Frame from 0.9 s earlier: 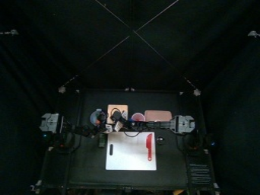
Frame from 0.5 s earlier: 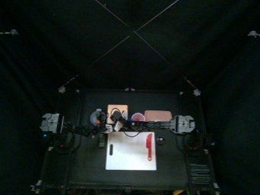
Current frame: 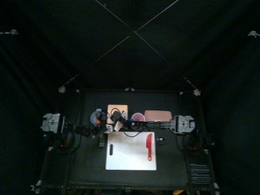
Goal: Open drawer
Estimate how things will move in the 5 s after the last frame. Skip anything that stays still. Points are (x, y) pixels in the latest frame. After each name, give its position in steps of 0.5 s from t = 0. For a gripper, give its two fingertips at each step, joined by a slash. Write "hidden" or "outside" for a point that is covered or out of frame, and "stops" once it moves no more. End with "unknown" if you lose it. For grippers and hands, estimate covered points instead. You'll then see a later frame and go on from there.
robot's left gripper: (117, 124)/(121, 124) (117, 125)/(121, 126) (116, 126)/(120, 127) (117, 127)/(120, 128) (117, 129)/(121, 130) (118, 129)/(121, 131) (113, 127)/(117, 129) (111, 125)/(115, 127) (114, 127)/(118, 128) (116, 127)/(121, 127) (116, 126)/(121, 126)
robot's right gripper: (110, 123)/(110, 122) (110, 123)/(110, 122) (112, 124)/(112, 123) (113, 122)/(113, 122) (113, 118)/(114, 118) stops

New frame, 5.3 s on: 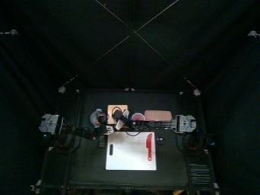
wooden drawer with red front: (118, 121) (118, 121) (118, 121) (118, 121) (118, 121) (118, 121) (117, 122) (117, 122) (117, 125) (117, 128) (117, 130)
robot's left gripper: (116, 126)/(121, 126) (116, 126)/(121, 126) (116, 127)/(121, 127) (116, 127)/(121, 128) (116, 127)/(121, 128) (117, 127)/(121, 127) (118, 126)/(123, 126) (117, 129)/(121, 129) (117, 134)/(121, 135) (116, 140)/(120, 141) (115, 145)/(119, 146)
robot's right gripper: (112, 118)/(112, 118) (112, 118)/(113, 118) (113, 117)/(113, 116) (114, 111)/(114, 110) stops

